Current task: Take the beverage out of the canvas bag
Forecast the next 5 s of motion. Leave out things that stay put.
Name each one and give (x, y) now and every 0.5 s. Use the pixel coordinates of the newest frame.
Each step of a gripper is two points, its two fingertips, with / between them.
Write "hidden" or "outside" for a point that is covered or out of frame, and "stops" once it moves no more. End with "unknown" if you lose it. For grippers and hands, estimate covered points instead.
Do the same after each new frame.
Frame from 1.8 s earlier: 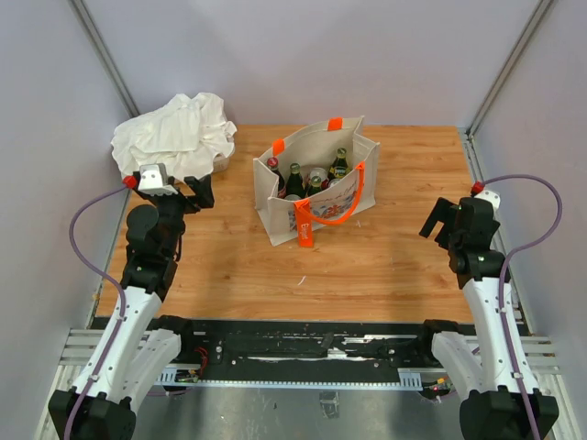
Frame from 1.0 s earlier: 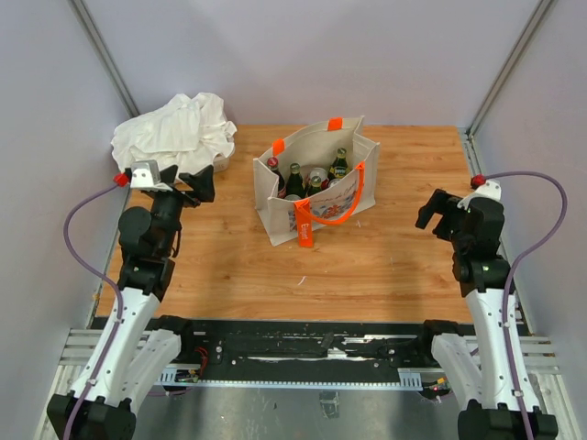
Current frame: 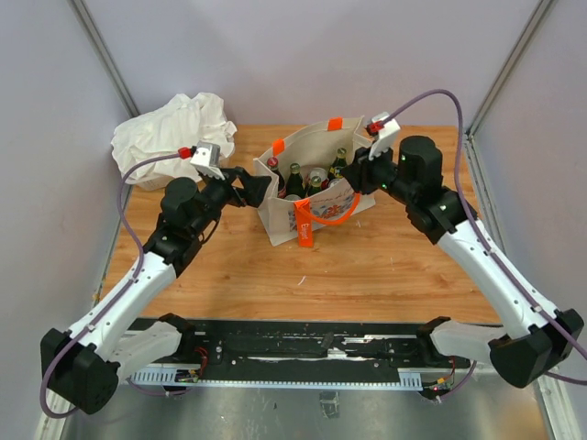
canvas bag with orange handles: (316, 181) (316, 181) (315, 181) (312, 184) (311, 187) (311, 191) (313, 193) stops
robot's left gripper: (241, 170)/(270, 176) (255, 170)/(284, 176) (262, 183)/(282, 186) (263, 202)/(280, 204) (277, 213)/(279, 213) (278, 216)/(279, 216) (272, 229)/(278, 229) stops
robot's right gripper: (341, 170)/(346, 167) (318, 173)/(323, 170) (315, 188)/(319, 185) (320, 208)/(324, 205) (329, 221)/(332, 219) (328, 225)/(331, 224) (329, 227)/(332, 225) (321, 218)/(330, 213) (295, 183)/(310, 173) (280, 186)/(292, 176) (273, 180)/(283, 171)

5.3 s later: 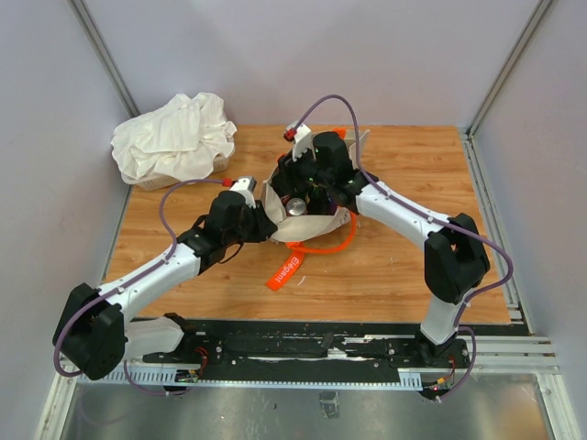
cola bottle with red cap: (283, 191) (283, 191) (283, 191) (299, 169) (340, 148) (425, 161) (422, 190) (412, 194) stops
robot's right gripper: (273, 180)/(283, 171) (273, 175)/(279, 169) (273, 177)/(279, 170) (271, 157)/(277, 149) (334, 115)/(344, 106) (426, 128)/(439, 124) (425, 162)/(435, 161) (415, 164)/(424, 163) (413, 159)/(423, 158) (412, 166)/(427, 165) (410, 155)/(444, 154)

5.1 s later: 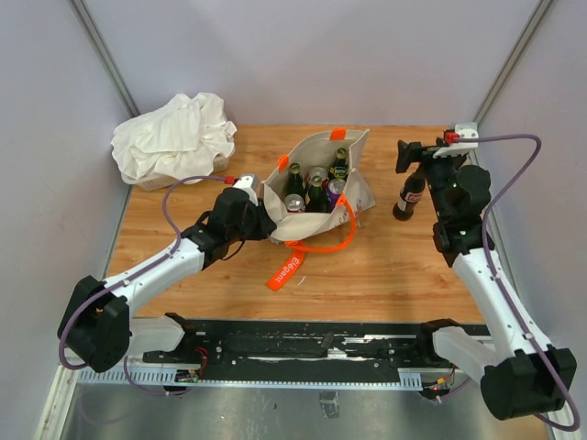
green glass bottle: (316, 198) (316, 198) (316, 198) (316, 197) (316, 193) (316, 189) (329, 186) (385, 208) (419, 228) (413, 236) (410, 234)
robot's right gripper: (400, 141)/(434, 138) (316, 153)/(329, 143) (301, 175)/(315, 163) (302, 182)/(318, 170) (304, 187)/(315, 179) (306, 184)/(312, 180) (312, 156)/(318, 150) (394, 146)/(405, 142) (424, 208)/(434, 208) (416, 209)/(425, 210) (407, 211)/(432, 211)

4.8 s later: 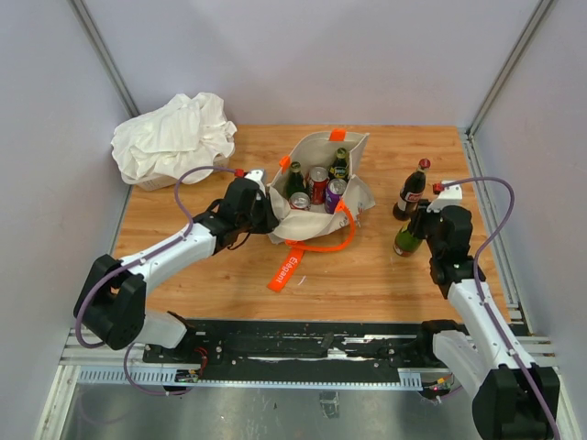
green glass bottle: (295, 186) (295, 186) (295, 186) (295, 186) (295, 186) (295, 186) (296, 185) (310, 188) (344, 198) (377, 209) (380, 220)
robot's right gripper: (414, 211)/(423, 212) (412, 197)/(443, 199) (361, 149)/(390, 139) (304, 175)/(323, 161) (287, 176)/(301, 164) (283, 171)/(294, 162) (286, 171)/(291, 166) (290, 155)/(296, 149) (348, 116)/(357, 109) (377, 176)/(386, 172) (377, 205)/(386, 202)

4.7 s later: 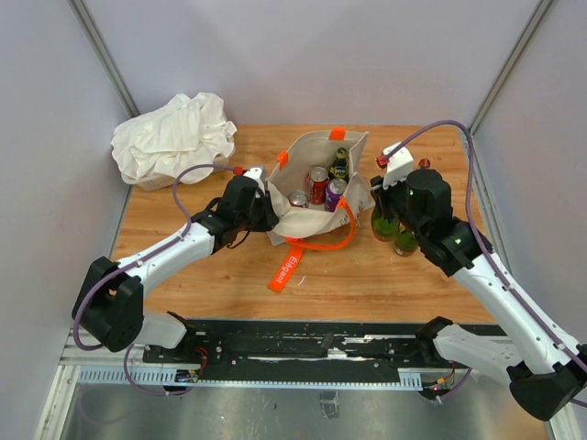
green glass bottle: (384, 214) (377, 224) (373, 230) stops
robot's right gripper: (374, 189)/(383, 185) (377, 212)/(385, 210) (372, 208)/(380, 206) (367, 197)/(390, 191) (330, 138)/(347, 129) (293, 190)/(310, 178) (291, 209)/(312, 195) (290, 209)/(312, 195) (291, 200)/(312, 187) stops

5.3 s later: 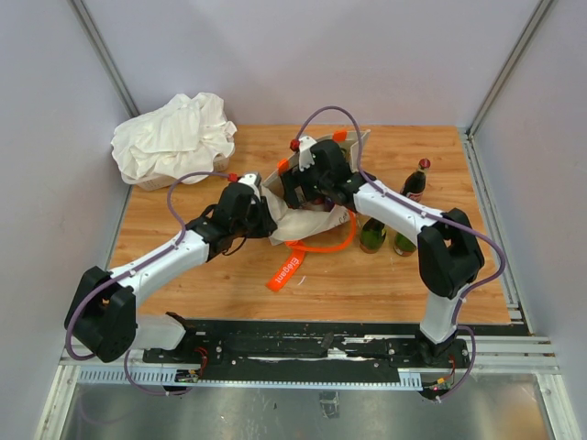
red soda can: (298, 203) (298, 203) (298, 203) (298, 203) (299, 203) (305, 201) (312, 198) (330, 208) (362, 243) (390, 272) (388, 269)
robot's right gripper: (283, 199)/(306, 185) (279, 205)/(303, 190) (281, 203)/(306, 191) (287, 199)/(312, 188) (286, 203)/(309, 194) (287, 208)/(304, 200) (296, 208)/(312, 196) (339, 199)/(361, 186) (381, 262)/(404, 255) (384, 264)/(407, 261) (378, 259)/(412, 257)

